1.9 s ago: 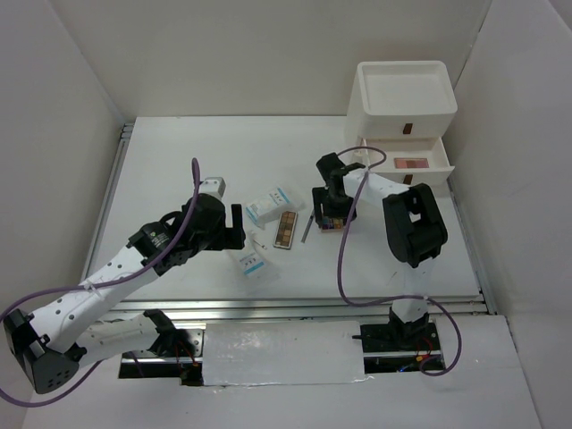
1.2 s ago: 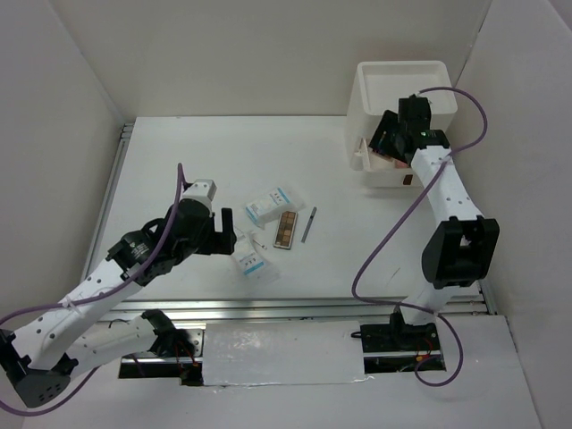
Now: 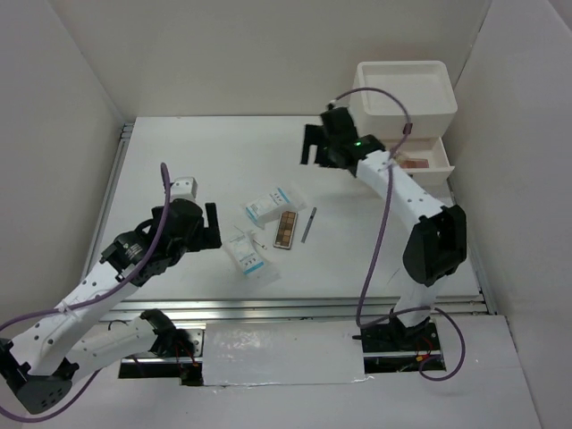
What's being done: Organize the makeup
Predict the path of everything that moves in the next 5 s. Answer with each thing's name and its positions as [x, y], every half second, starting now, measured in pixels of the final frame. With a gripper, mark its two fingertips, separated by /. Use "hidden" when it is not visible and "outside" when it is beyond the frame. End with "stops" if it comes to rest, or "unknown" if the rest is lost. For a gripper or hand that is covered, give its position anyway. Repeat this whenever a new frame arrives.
colorful square eyeshadow palette: [392, 158] [392, 158] [392, 158] [392, 158] [392, 158] [392, 158] [392, 158] [392, 158] [389, 155] [388, 154] [387, 148]
long brown eyeshadow palette: [285, 230] [285, 230] [283, 231] [267, 236] [240, 236] [300, 200] [394, 153] [413, 145] [405, 153] [405, 152] [403, 145]
white and blue cotton pad packet: [248, 257] [248, 258] [248, 259] [246, 261] [230, 270] stops
robot's left gripper: [183, 233]/[218, 230] [166, 233]/[201, 225] stops
robot's right gripper: [306, 158]/[335, 162] [270, 216]/[299, 213] [269, 231]/[295, 228] [257, 239]/[275, 235] [229, 235]/[247, 230] [275, 194]/[293, 193] [396, 141]/[407, 156] [414, 127]/[422, 152] [417, 163]/[419, 166] [412, 178]/[412, 178] [410, 171]/[410, 171]

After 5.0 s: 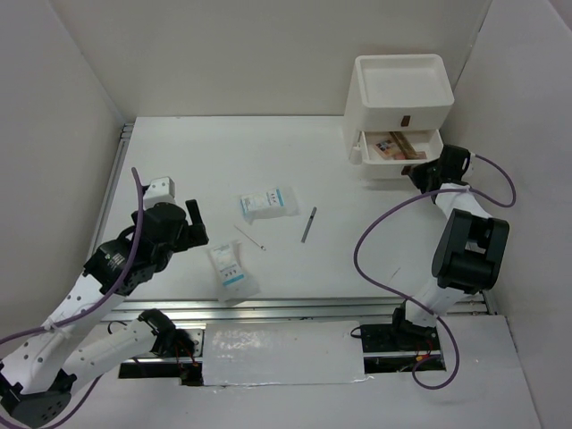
white drawer with brown handle: [402, 154] [400, 144] [397, 132] [396, 127] stops
robot's right gripper: [410, 171]/[410, 171] [408, 158]/[408, 158] [405, 144]/[405, 144] [400, 138]/[400, 139] [389, 156]/[391, 171] [395, 154]/[396, 167] [393, 157]/[394, 170] [393, 152]/[394, 163] [393, 153]/[393, 157] [392, 153]/[393, 165] [392, 155]/[392, 155]

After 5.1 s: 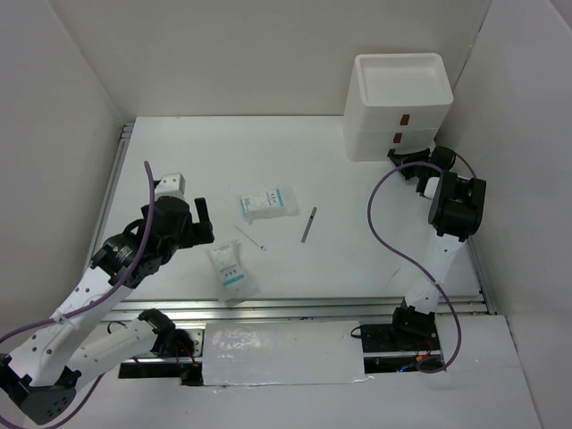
white drawer with brown handle: [390, 140] [391, 143] [392, 153] [394, 164] stops
grey makeup pencil: [308, 224] [308, 224] [308, 224] [308, 224] [308, 224] [308, 224] [310, 223] [317, 215] [365, 158] [389, 165] [382, 160]
robot's left gripper: [177, 229]/[211, 224] [178, 229]/[212, 225] [177, 229]/[211, 224] [176, 230]/[209, 225] [175, 230]/[209, 225] [171, 229]/[205, 224] stops
robot's right gripper: [392, 155]/[392, 155] [394, 157]/[394, 157] [398, 167]/[398, 167] [401, 181]/[402, 183] [344, 166]/[365, 183] [309, 209]/[335, 214] [307, 222]/[320, 223] [316, 220]/[316, 220] [375, 154]/[375, 154] [401, 139]/[400, 152] [323, 130]/[337, 142]

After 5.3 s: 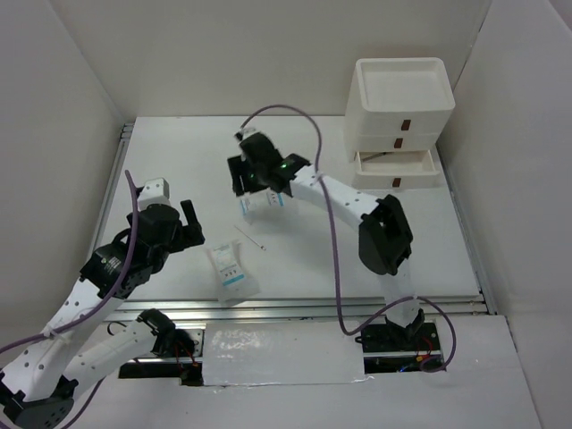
white drawer with brown handle: [395, 167] [395, 167] [395, 167] [395, 167] [395, 167] [395, 167] [395, 167] [395, 167] [394, 163] [393, 154] [391, 146]
thin white makeup brush: [249, 237] [249, 237] [249, 237] [258, 229] [333, 186] [408, 143] [398, 157] [387, 163] [385, 160] hidden hidden
robot's right gripper: [236, 188]/[254, 183] [250, 230]/[264, 221] [253, 246]/[262, 240] [253, 241]/[254, 240] [345, 158]/[346, 159] [410, 137]/[410, 138] [393, 142]/[393, 161] [397, 193]/[397, 193] [397, 176]/[397, 176] [394, 165]/[394, 165] [393, 157]/[393, 157]

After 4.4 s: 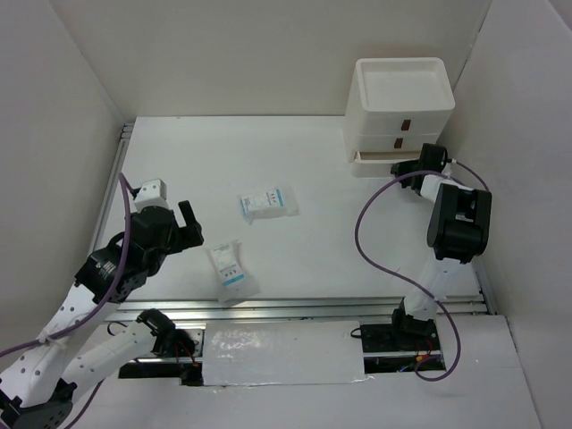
white and blue cotton pad packet: [230, 270] [230, 270] [230, 270] [230, 270] [230, 270] [230, 270] [229, 269] [228, 265] [229, 260] [230, 253] [231, 248]
robot's left gripper: [165, 232]/[199, 225] [166, 232]/[201, 225] [166, 232]/[200, 224] [164, 232]/[198, 223] [163, 232]/[198, 223] [148, 238]/[181, 224] [144, 239]/[177, 223] [148, 236]/[181, 221] stops
robot's right gripper: [395, 168]/[395, 168] [393, 158]/[393, 158] [389, 167]/[390, 180] [292, 147]/[316, 157] [248, 191]/[277, 194] [219, 255]/[246, 242] [221, 282]/[247, 265] [220, 272]/[246, 256] [219, 257]/[247, 245] [212, 240]/[242, 233] [220, 243]/[249, 236]

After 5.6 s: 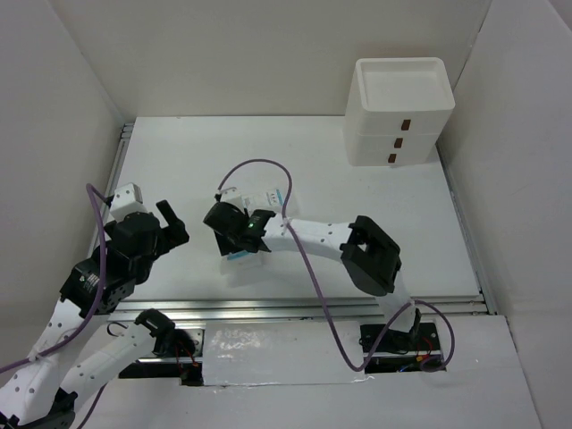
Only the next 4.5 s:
white and blue cotton pad packet: [236, 245] [326, 96] [385, 71] [408, 64] [402, 66] stops
robot's left gripper: [149, 235]/[183, 221] [148, 235]/[181, 221] [150, 233]/[183, 220] [152, 234]/[185, 222] [152, 234]/[185, 222] [153, 234]/[186, 222] [151, 234]/[184, 222] [156, 234]/[190, 222] [171, 246]/[203, 235] [179, 246]/[210, 237]
robot's right gripper: [226, 244]/[242, 238] [340, 66]/[359, 70] [401, 53]/[416, 63] [411, 47]/[416, 65] [409, 46]/[409, 74] [417, 44]/[415, 73] [425, 27]/[422, 59] [319, 102]/[345, 118] [260, 203]/[285, 188] [256, 212]/[261, 185]

